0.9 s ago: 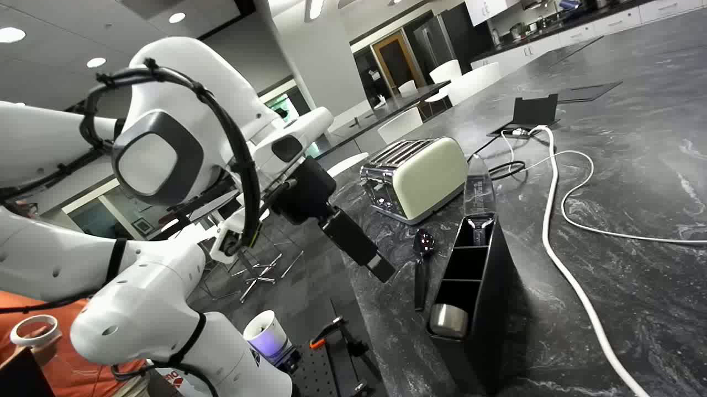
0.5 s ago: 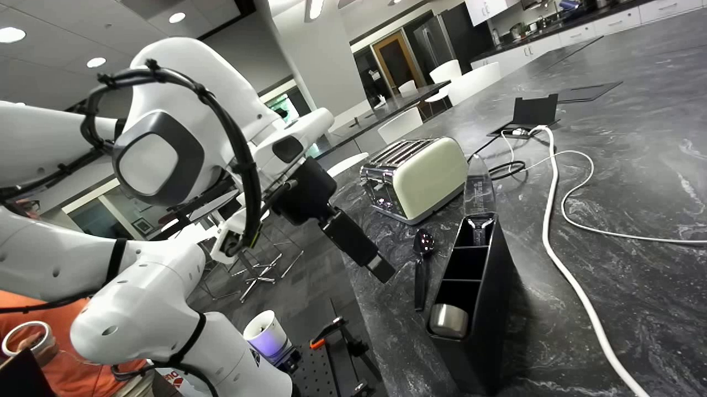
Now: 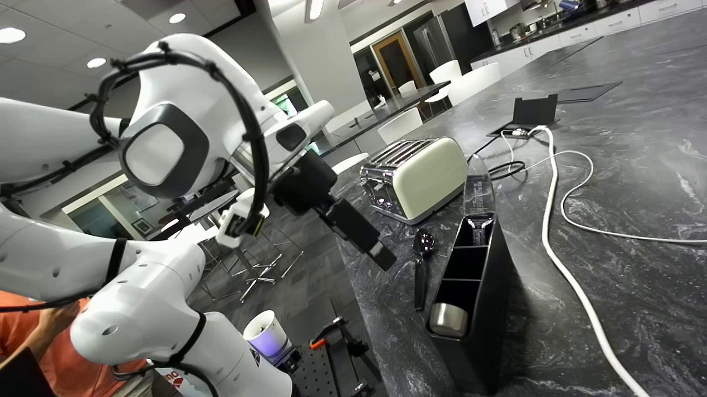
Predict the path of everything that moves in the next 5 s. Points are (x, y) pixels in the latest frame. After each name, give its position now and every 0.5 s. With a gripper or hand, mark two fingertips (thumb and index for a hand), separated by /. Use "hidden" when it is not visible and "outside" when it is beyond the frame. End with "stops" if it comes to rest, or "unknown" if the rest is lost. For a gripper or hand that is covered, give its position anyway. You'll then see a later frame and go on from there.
black plastic spoon: (422, 266) (422, 266) (422, 266) (422, 266) (422, 266) (422, 266) (418, 265) (403, 260) (379, 245) (361, 229) (359, 224)
human hand: (57, 305)/(77, 305) outside (22, 332)/(45, 330) (48, 367)/(70, 362) (56, 381)/(79, 375) (54, 384)/(77, 378) (53, 372)/(76, 365) (44, 334)/(70, 325) (56, 304)/(79, 296) (74, 290)/(93, 284) (78, 284)/(97, 277)
gripper: (392, 260)/(369, 248) (392, 203)/(365, 216) (408, 214)/(377, 230) (410, 217)/(378, 234) (429, 238)/(397, 257) (435, 257)/(402, 273) (425, 261)/(411, 268) (417, 261)/(410, 266) (373, 245)/(366, 249) (357, 225)/(351, 228) (363, 224)/(357, 227)

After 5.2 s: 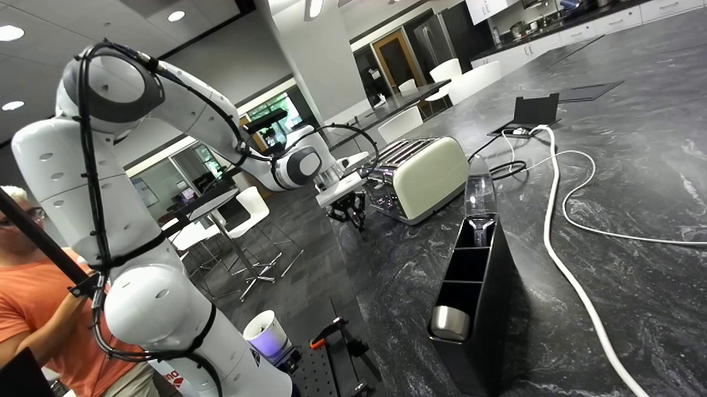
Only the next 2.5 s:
human hand: (80, 282)/(98, 275) (80, 276)/(100, 269) (66, 277)/(91, 270) (34, 281)/(50, 280) (0, 286)/(4, 291) outside
gripper: (362, 223)/(357, 226) (361, 220)/(356, 224) (367, 212)/(350, 223) (370, 201)/(348, 215) (357, 190)/(334, 203) (345, 176)/(322, 191)

